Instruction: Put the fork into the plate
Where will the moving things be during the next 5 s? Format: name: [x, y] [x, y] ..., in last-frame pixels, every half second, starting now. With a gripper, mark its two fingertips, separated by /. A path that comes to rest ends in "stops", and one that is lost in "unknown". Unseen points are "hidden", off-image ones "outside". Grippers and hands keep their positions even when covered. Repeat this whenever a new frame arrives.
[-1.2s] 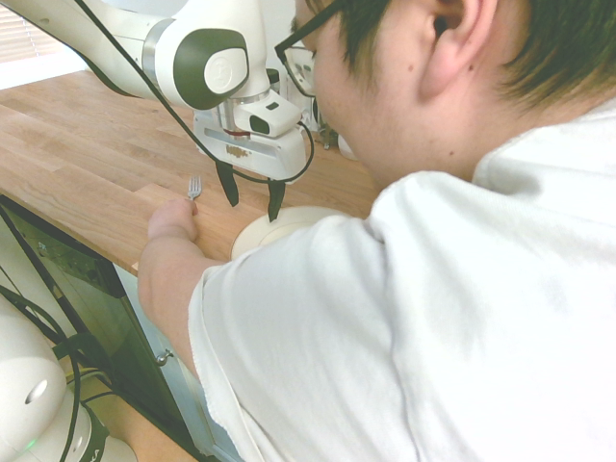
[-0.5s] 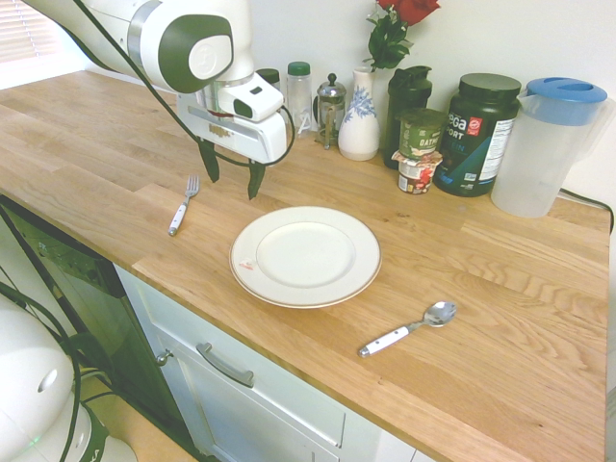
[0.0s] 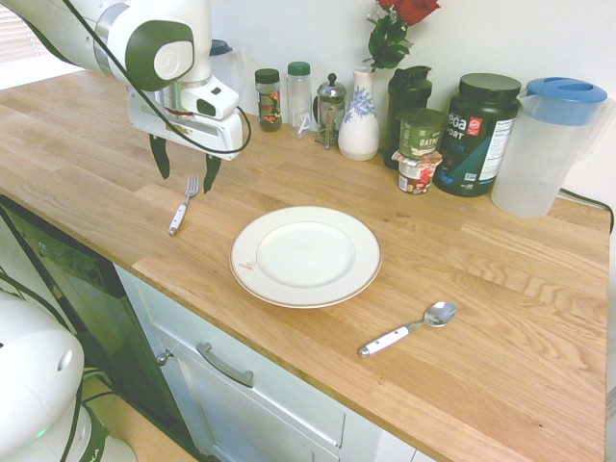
white-handled fork: [184, 206] [184, 206] [184, 206] [184, 206] [184, 206] [182, 206] [181, 205] [215, 182] [244, 183] [263, 201] [281, 230]
gripper: [211, 186]/[174, 172] [193, 189]/[152, 179] [193, 202]/[151, 197] [195, 211]/[154, 209] [192, 212]/[158, 211] [183, 217]/[167, 216] [175, 218]/[173, 218] [200, 200]/[198, 200] [239, 176]/[237, 176] [260, 222]/[258, 222] [275, 246]/[274, 245]

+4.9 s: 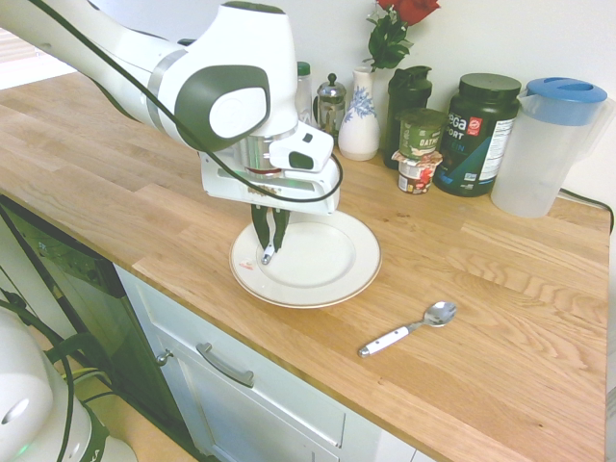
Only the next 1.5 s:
white-handled fork: [280, 228] [285, 238] [288, 239] [290, 240]
gripper: [274, 243]/[273, 243] [278, 252]/[276, 252] [280, 254]/[278, 254] [291, 252]/[273, 248]

